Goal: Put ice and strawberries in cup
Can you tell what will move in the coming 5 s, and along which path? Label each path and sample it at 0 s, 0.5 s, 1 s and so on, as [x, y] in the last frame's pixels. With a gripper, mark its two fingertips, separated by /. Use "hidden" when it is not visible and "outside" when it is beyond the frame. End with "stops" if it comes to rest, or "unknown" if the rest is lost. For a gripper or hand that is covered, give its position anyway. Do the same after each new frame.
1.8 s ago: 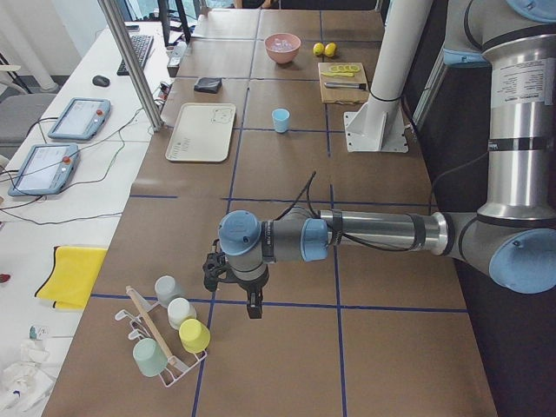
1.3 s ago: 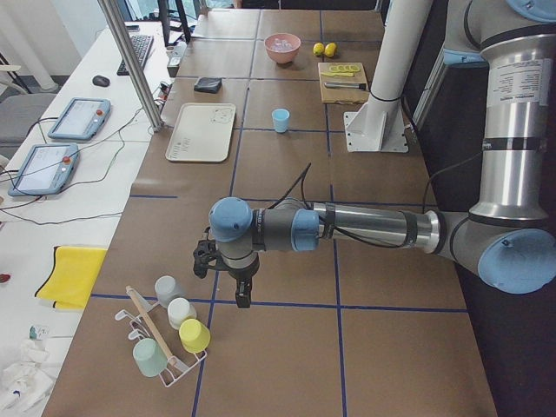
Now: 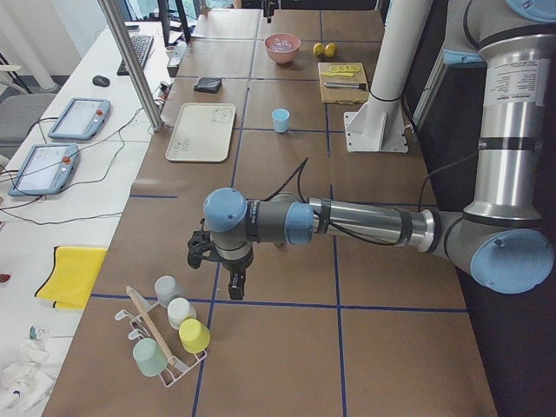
robot's right gripper: [269, 24]/[266, 18] [275, 34]/[271, 29] [278, 39]/[274, 34] [278, 41]/[274, 37] [277, 42]/[274, 38] [278, 43]/[274, 38] [279, 44]/[275, 39] [280, 45]/[277, 40] [280, 44]/[278, 41] [279, 41]/[277, 40] [279, 28]/[277, 26]

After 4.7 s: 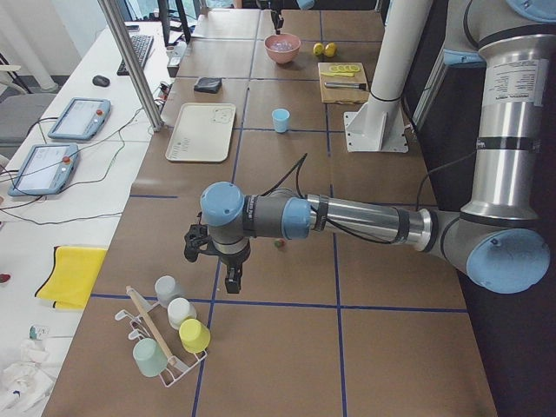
clear ice cube: [278, 35] [277, 45] [276, 56] [276, 68] [279, 83] [282, 99] [284, 108] hidden hidden hidden hidden
robot's left gripper: [237, 288]/[242, 257] [238, 287]/[242, 256] [237, 284]/[241, 253] [236, 284]/[239, 253] [233, 283]/[236, 252] [232, 282]/[236, 252] [232, 282]/[236, 252] [233, 283]/[236, 252] [232, 282]/[236, 251] [232, 280]/[235, 250] [231, 273]/[234, 243]
robot's right gripper: [278, 36]/[277, 34] [275, 24]/[273, 23] [268, 39]/[267, 37] [277, 71]/[277, 69] [281, 100]/[280, 97] [284, 107]/[283, 104] [284, 109]/[283, 104] [284, 109]/[281, 99] [278, 96]/[275, 86] [275, 61]/[271, 51] [280, 45]/[274, 35]

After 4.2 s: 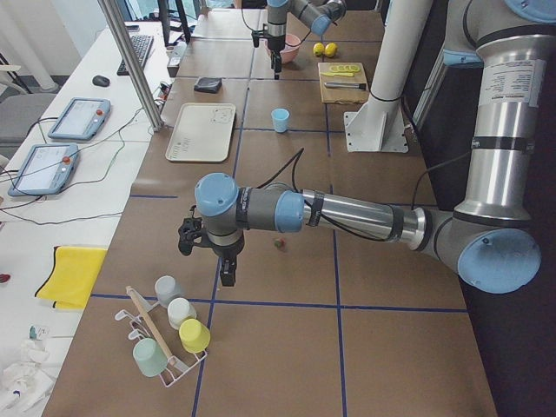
robot's left gripper: [232, 281]/[235, 251] [231, 278]/[235, 248] [231, 271]/[235, 241] [232, 268]/[235, 238] stops
robot's right gripper: [277, 82]/[274, 72] [276, 54]/[272, 43] [281, 43]/[275, 33] [285, 38]/[277, 29] [287, 35]/[278, 27] [285, 38]/[277, 30] [285, 41]/[277, 33] [285, 42]/[278, 34] [286, 44]/[279, 37] [287, 46]/[281, 40] [288, 46]/[282, 41]

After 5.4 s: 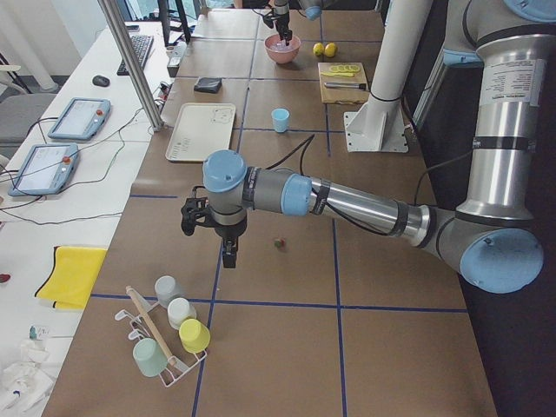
clear ice cube: [288, 46] [287, 46] [286, 45] [282, 42] [278, 38] [274, 34] [276, 59] [279, 84] [281, 109] hidden hidden
robot's right gripper: [288, 46]/[283, 41] [287, 46]/[283, 42] [287, 44]/[285, 42] [290, 31]/[288, 29] [284, 24]/[282, 22] [273, 40]/[272, 39] [275, 70]/[274, 68] [277, 103]/[277, 101] [282, 111]/[281, 109] [282, 112]/[280, 106] [281, 111]/[279, 102]

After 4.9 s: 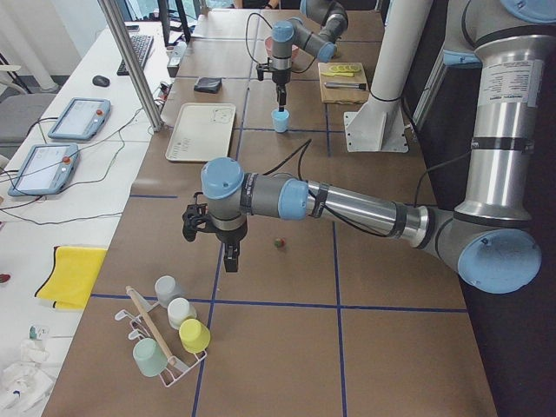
robot's right gripper: [282, 112]/[280, 103] [279, 109]/[277, 100] [277, 102]/[276, 93] [271, 76]/[270, 68] [273, 54]/[267, 45] [275, 40]/[268, 31] [278, 39]/[271, 30] [281, 40]/[274, 32] [283, 42]/[276, 34] [282, 44]/[276, 36] [281, 46]/[275, 39]

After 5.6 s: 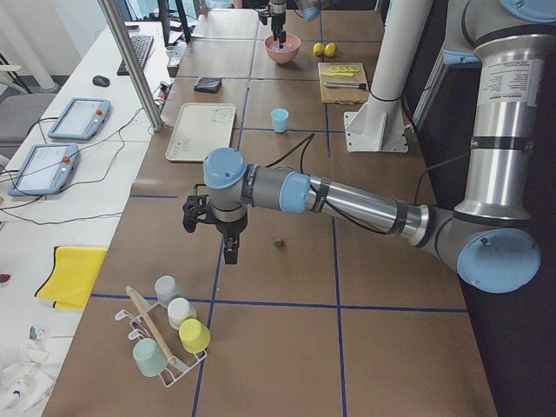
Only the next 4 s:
robot's right gripper: [281, 49]/[276, 42] [282, 50]/[277, 44] [282, 50]/[277, 45] [282, 50]/[278, 45] [282, 50]/[279, 46] [282, 50]/[280, 48] [284, 46]/[282, 45] [283, 36]/[281, 34] [277, 45]/[276, 43]

